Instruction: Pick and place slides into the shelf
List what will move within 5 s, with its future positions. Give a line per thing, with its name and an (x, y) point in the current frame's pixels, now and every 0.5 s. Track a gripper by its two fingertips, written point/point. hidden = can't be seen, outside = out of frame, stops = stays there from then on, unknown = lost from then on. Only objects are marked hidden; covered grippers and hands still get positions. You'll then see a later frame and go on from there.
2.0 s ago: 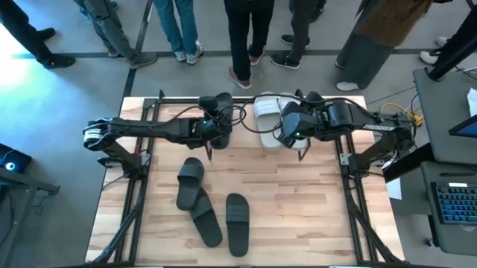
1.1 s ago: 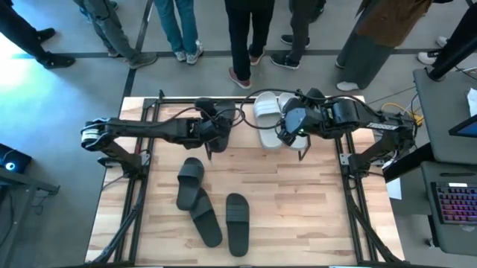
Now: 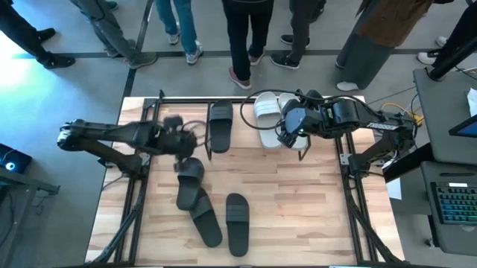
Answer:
black slide sandal: (190, 183) (190, 183) (190, 183) (190, 183) (189, 184) (193, 180) (201, 172) (233, 138) (247, 120) stops
robot's left gripper: (191, 139)/(192, 147) (188, 171)/(188, 178) (191, 175)/(191, 182) (190, 171)/(191, 173) (190, 172)/(190, 172) (190, 173)/(190, 173) (196, 163)/(196, 163) (228, 114)/(228, 114) (240, 101)/(240, 101) (238, 104)/(238, 104) (238, 107)/(238, 107)
robot's right gripper: (281, 121)/(289, 109) (281, 119)/(290, 107) (281, 119)/(290, 107) (281, 120)/(290, 107) (281, 120)/(290, 107) (281, 120)/(290, 108) (281, 120)/(290, 107) (287, 112)/(297, 101) (296, 106)/(307, 95) (295, 107)/(305, 96) (294, 109)/(304, 98)

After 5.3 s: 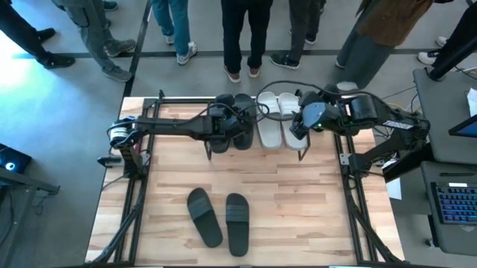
robot's left gripper: (238, 107)/(239, 108) (235, 102)/(238, 111) (233, 103)/(238, 115) (234, 103)/(239, 115) (234, 107)/(238, 119) (234, 106)/(238, 118) (234, 106)/(238, 117) (242, 102)/(247, 114) (248, 101)/(252, 111) (247, 111)/(249, 115) (247, 109)/(248, 113)
robot's right gripper: (293, 111)/(303, 100) (293, 111)/(303, 100) (282, 114)/(288, 102) (269, 116)/(271, 104) (268, 117)/(269, 106) (269, 112)/(270, 104) (272, 109)/(272, 107) (273, 109)/(273, 108) (274, 108)/(275, 107) (277, 108)/(277, 107) (275, 112)/(276, 111)

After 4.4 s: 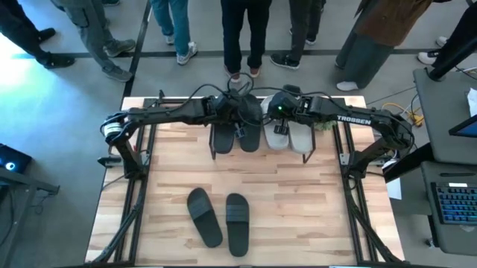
robot's left gripper: (248, 111)/(250, 115) (246, 108)/(247, 112) (246, 112)/(247, 116) (245, 112)/(246, 116) (242, 110)/(243, 115) (222, 121)/(223, 125) (222, 120)/(224, 124) (222, 117)/(224, 121) (226, 115)/(228, 119) (240, 133)/(241, 138) (241, 134)/(243, 138)
robot's right gripper: (276, 108)/(277, 107) (276, 111)/(276, 110) (274, 118)/(275, 114) (272, 119)/(274, 111) (273, 124)/(274, 115) (258, 132)/(258, 130) (248, 138)/(248, 137) (249, 148)/(249, 148) (247, 116)/(247, 116) (255, 98)/(255, 98) (246, 109)/(247, 108)

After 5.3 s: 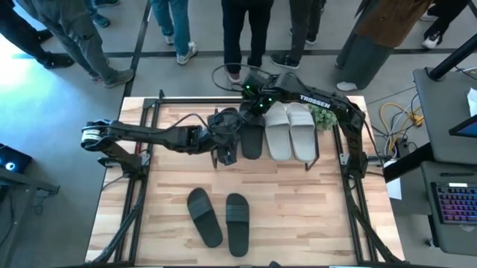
robot's left gripper: (238, 132)/(240, 137) (233, 130)/(235, 134) (229, 131)/(231, 135) (226, 127)/(228, 131) (227, 125)/(229, 129) (225, 126)/(227, 131) (221, 130)/(223, 134) (221, 130)/(223, 134) (216, 135)/(218, 139) (195, 152)/(196, 157) (192, 175)/(193, 180)
robot's right gripper: (250, 115)/(251, 115) (249, 105)/(249, 105) (240, 114)/(241, 114) (246, 121)/(246, 120) (241, 115)/(242, 115) (255, 118)/(256, 117) (281, 142)/(281, 141) (281, 152)/(281, 152) (277, 151)/(278, 149) (270, 192)/(271, 184) (258, 213)/(259, 203)

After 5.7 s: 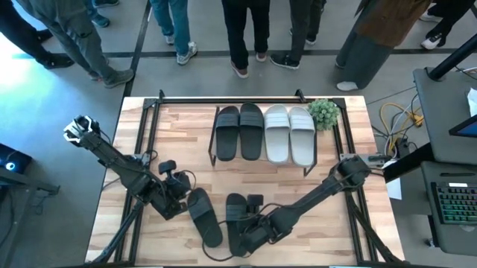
black slide sandal: (238, 224) (241, 220) (243, 213) (256, 204) (269, 195) (271, 188) stops
robot's left gripper: (190, 185)/(191, 189) (188, 183)/(189, 187) (188, 181)/(190, 186) (189, 181)/(190, 186) (188, 182)/(190, 186) (193, 193)/(194, 197) (196, 200)/(197, 204) (201, 210)/(202, 215) (200, 217)/(202, 222) (198, 207)/(200, 209) (201, 205)/(201, 205)
robot's right gripper: (242, 222)/(242, 212) (238, 208)/(239, 200) (240, 197)/(240, 196) (272, 181)/(272, 181) (276, 179)/(279, 174) (273, 180)/(279, 172) (274, 181)/(280, 172) (271, 187)/(277, 176) (275, 191)/(280, 180) (275, 192)/(280, 181) (270, 192)/(275, 182)

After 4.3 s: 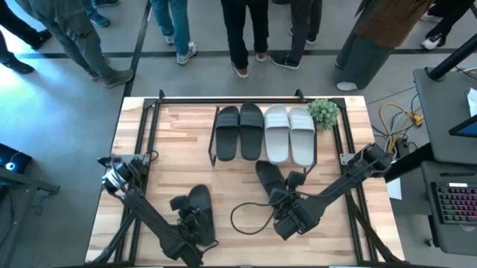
black slide sandal: (202, 215) (203, 211) (214, 208) (226, 195) (235, 176) (237, 173) stops
black slide sandal: (274, 186) (274, 186) (273, 186) (273, 185) (273, 185) (273, 185) (273, 185) (273, 185) (268, 179) (264, 172) (263, 170)
robot's left gripper: (197, 209)/(199, 213) (200, 204)/(200, 205) (213, 212)/(213, 212) (234, 180)/(234, 180) (239, 161)/(239, 162) (238, 163)/(240, 173) (221, 194)/(223, 205) (215, 203)/(217, 209) (211, 204)/(214, 209) (211, 203)/(214, 209) (220, 208)/(223, 213)
robot's right gripper: (275, 191)/(280, 180) (271, 193)/(277, 183) (277, 185)/(285, 176) (280, 186)/(288, 176) (280, 186)/(288, 177) (282, 188)/(290, 179) (290, 220)/(297, 210) (292, 215)/(294, 213) (282, 207)/(282, 207) (268, 196)/(268, 196) (262, 197)/(262, 197)

